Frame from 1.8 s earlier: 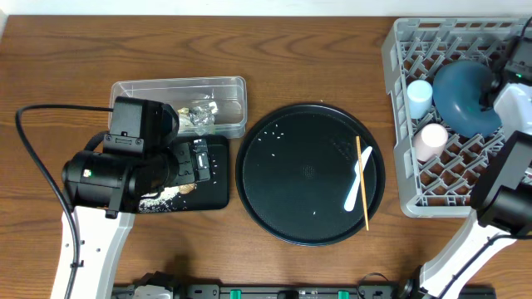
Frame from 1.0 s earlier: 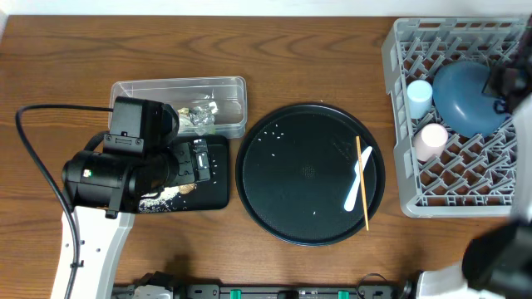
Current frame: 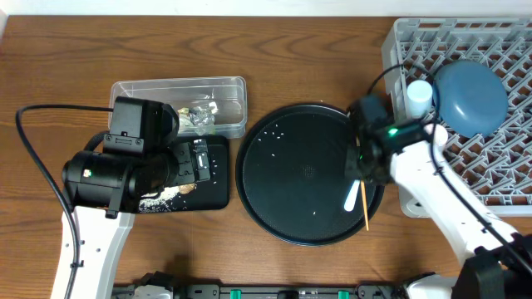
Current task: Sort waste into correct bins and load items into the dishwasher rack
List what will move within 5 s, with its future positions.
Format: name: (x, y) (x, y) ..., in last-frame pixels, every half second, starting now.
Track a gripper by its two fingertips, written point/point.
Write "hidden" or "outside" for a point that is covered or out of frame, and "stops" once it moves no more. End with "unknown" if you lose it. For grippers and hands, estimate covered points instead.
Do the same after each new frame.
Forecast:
wooden chopstick: (362, 183) (362, 168) (361, 154) (380, 136) (479, 104) (513, 99) (529, 96) hidden hidden (521, 132) (521, 132)
robot's right gripper: (352, 173)/(369, 176) (362, 199)/(370, 201) (365, 201)/(365, 201) (375, 150)/(375, 150) (484, 126)/(484, 126) (516, 122)/(516, 122) outside outside outside (529, 119)/outside (530, 83)/outside

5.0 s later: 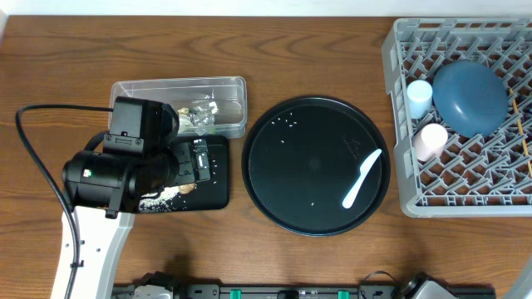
pale blue plastic knife: (362, 179) (362, 179) (362, 179) (362, 179) (362, 179) (360, 176) (358, 175) (351, 167) (320, 152) (302, 144) (301, 143)
robot's right gripper: outside (382, 124)/(403, 135) (350, 167)/(364, 176) (348, 183)/(363, 192) (352, 188)/(365, 196) (352, 186)/(358, 190) (354, 186)/(356, 187) (353, 178)/(356, 179) (380, 177)/(381, 177) (413, 157)/(418, 158) (331, 133)/(338, 134)

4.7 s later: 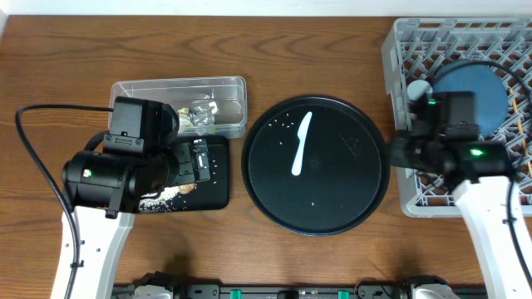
pale blue plastic knife: (302, 144) (301, 142) (300, 140) (300, 146) (300, 148) (299, 148) (298, 152) (298, 153) (298, 153) (297, 153) (293, 153)
robot's right gripper: (381, 144)/(389, 146) (303, 135)/(312, 136) (299, 139)/(301, 140) (301, 145)/(301, 145) (296, 155)/(301, 155) (293, 160)/(300, 160) (300, 164)/(300, 164) (310, 155)/(310, 155) (290, 178)/(301, 176) (299, 182)/(302, 181) (301, 181)/(304, 180)

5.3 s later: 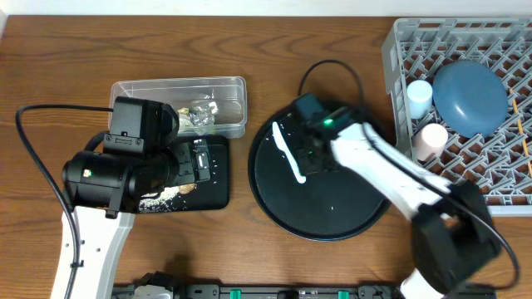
pale blue plastic knife: (288, 153) (288, 153) (288, 154) (291, 159) (294, 160) (295, 160) (294, 161) (293, 162) (293, 163) (299, 164) (301, 164)
robot's right gripper: (316, 166)/(316, 166) (298, 155)/(304, 153) (293, 160)/(295, 159) (293, 160)/(293, 160) (303, 161)/(303, 161) (297, 156)/(304, 154) (295, 166)/(295, 166) (295, 166)/(295, 166) (295, 166)/(295, 166) (299, 167)/(299, 167) (300, 165)/(303, 164)

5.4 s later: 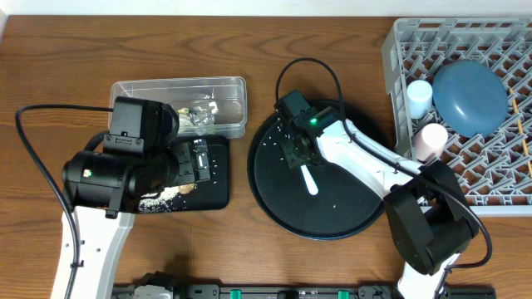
pale blue plastic knife: (301, 164) (301, 164) (298, 163) (313, 163) (328, 163) (339, 164) (343, 168) (344, 169) (344, 169) (342, 166) (341, 164)
robot's right gripper: (293, 156)/(302, 153) (289, 143)/(297, 140) (287, 141)/(288, 141) (288, 142)/(289, 142) (292, 138)/(293, 138) (361, 130)/(361, 130) (384, 131)/(384, 131) (343, 166)/(357, 160) (341, 170)/(354, 163) (335, 175)/(348, 167) (339, 164)/(339, 164)

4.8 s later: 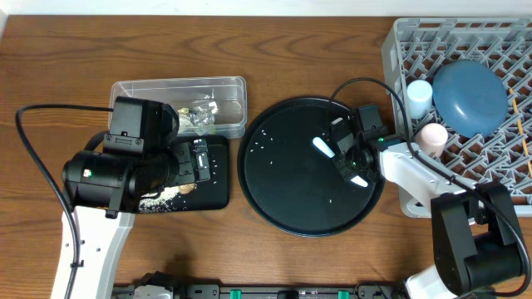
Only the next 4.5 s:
pale blue plastic knife: (339, 163) (345, 167) (345, 179) (342, 191) (342, 191) (340, 190) (338, 186) (397, 162) (465, 148) hidden
robot's right gripper: (339, 164)/(340, 164) (337, 167)/(337, 167) (366, 157)/(366, 157) (345, 181)/(355, 177) (338, 189)/(349, 186) (337, 190)/(339, 190) (335, 186)/(335, 186) (396, 158)/(396, 158) (493, 140)/(493, 140) outside

